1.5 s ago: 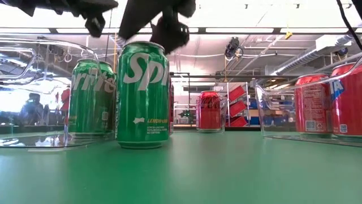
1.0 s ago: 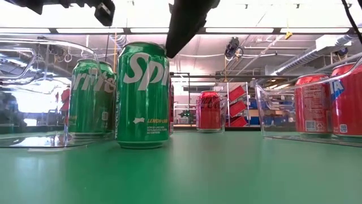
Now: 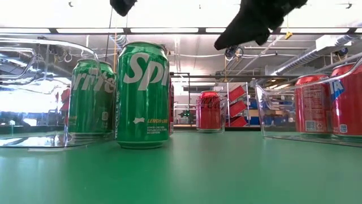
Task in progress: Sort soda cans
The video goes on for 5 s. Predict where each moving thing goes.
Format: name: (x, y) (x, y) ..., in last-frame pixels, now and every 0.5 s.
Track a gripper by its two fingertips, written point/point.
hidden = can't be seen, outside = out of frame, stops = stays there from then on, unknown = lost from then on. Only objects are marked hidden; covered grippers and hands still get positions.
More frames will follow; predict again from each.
green Sprite can: (143, 95) (143, 95) (144, 95) (145, 95) (147, 94) (145, 95) (143, 94) (143, 94) (143, 94) (142, 79) (135, 20)
robot's left gripper: outside (147, 30)/(134, 8) (153, 56)/(128, 30) (156, 47)/(132, 15) (160, 62)/(142, 34) (154, 56)/(130, 20) (157, 49)/(135, 11) (153, 69)/(131, 40) (158, 82)/(139, 55) (152, 86)/(137, 71) (137, 19)/outside
robot's right gripper: (216, 48)/(216, 49) (223, 59)/(223, 59) (224, 56)/(224, 56) (224, 54)/(224, 55) (224, 52)/(224, 52) (224, 52)/(224, 52) (224, 51)/(224, 51) (224, 50)/(224, 51) (225, 51)/(225, 51) (226, 52)/(226, 52) (227, 54)/(227, 54)

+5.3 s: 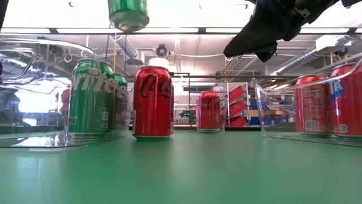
green Sprite can: (127, 0) (74, 27) (69, 67) (68, 94) (65, 100) (62, 101) (59, 102) stops
robot's left gripper: outside (76, 31)/(75, 19) (76, 72)/(72, 66) (74, 98)/(71, 93) (77, 101)/(74, 97) (75, 101)/(73, 95) (61, 100)/(56, 91) (69, 78)/(65, 68) (79, 62)/(77, 64) (80, 71)/(80, 80) (86, 81)/(92, 87)

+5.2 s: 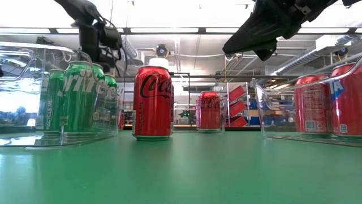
robot's left gripper: (87, 92)/(95, 95) (90, 91)/(101, 94) (91, 97)/(102, 100) (93, 94)/(105, 97) (93, 99)/(105, 102) (91, 99)/(102, 103) (90, 96)/(103, 100) (88, 97)/(103, 102) (83, 100)/(98, 106) (86, 97)/(100, 101) (86, 97)/(101, 103)

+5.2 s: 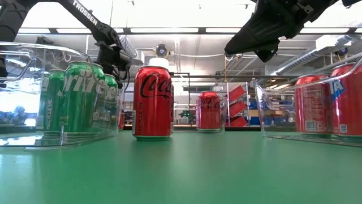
green Sprite can: hidden hidden hidden hidden (121, 64) (143, 41) (149, 7) (90, 11) (30, 29) (28, 62) (32, 87)
robot's left gripper: (85, 99)/(100, 105) (84, 105)/(97, 111) (85, 106)/(94, 111) (89, 86)/(97, 91) (115, 60)/(124, 61) (137, 40)/(143, 38) (143, 4)/outside (103, 4)/outside (32, 30)/(24, 14) (41, 52)/(24, 47) (51, 71)/(31, 72)

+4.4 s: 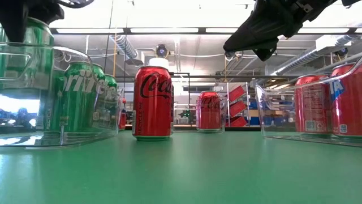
green Sprite can: (28, 57) (31, 82) (34, 98) (29, 97) (28, 96) (33, 97) stops
robot's left gripper: (38, 49)/(21, 43) (52, 65)/(34, 65) (48, 83)/(28, 88) (43, 86)/(15, 90) (47, 65)/(20, 61) (51, 62)/(26, 60) (49, 58)/(26, 58) (68, 38)/(51, 30) (94, 13)/(87, 2) outside (101, 14)/(95, 2)
robot's right gripper: (227, 49)/(227, 49) (227, 49)/(227, 49) (227, 49)/(227, 49) (227, 49)/(227, 49) (226, 48)/(226, 49) (226, 48)/(226, 48) (217, 41)/(217, 45) (209, 24)/(209, 37) (183, 38)/(188, 58) (174, 42)/(185, 63) (173, 44)/(184, 64)

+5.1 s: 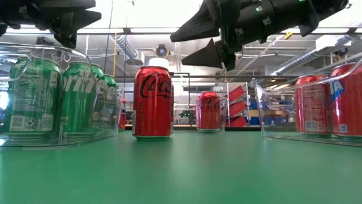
red Coca-Cola Zero can: (152, 103) (152, 103) (152, 103) (150, 103) (141, 103) (131, 102) (135, 27) (170, 54) (182, 92) (184, 103) (186, 105)
robot's left gripper: (101, 14)/(96, 2) (103, 19)/(100, 10) (103, 19)/(100, 11) (103, 18)/(100, 11) (103, 18)/(100, 11) stops
robot's right gripper: (172, 42)/(183, 62) (165, 36)/(177, 57) (162, 35)/(176, 56) (149, 61)/(167, 78) (126, 71)/(149, 80) (119, 75)/(139, 84) (126, 1)/(145, 17) (161, 41)/(175, 43) (173, 81)/(187, 83) (177, 91)/(191, 93) (178, 94)/(193, 96)

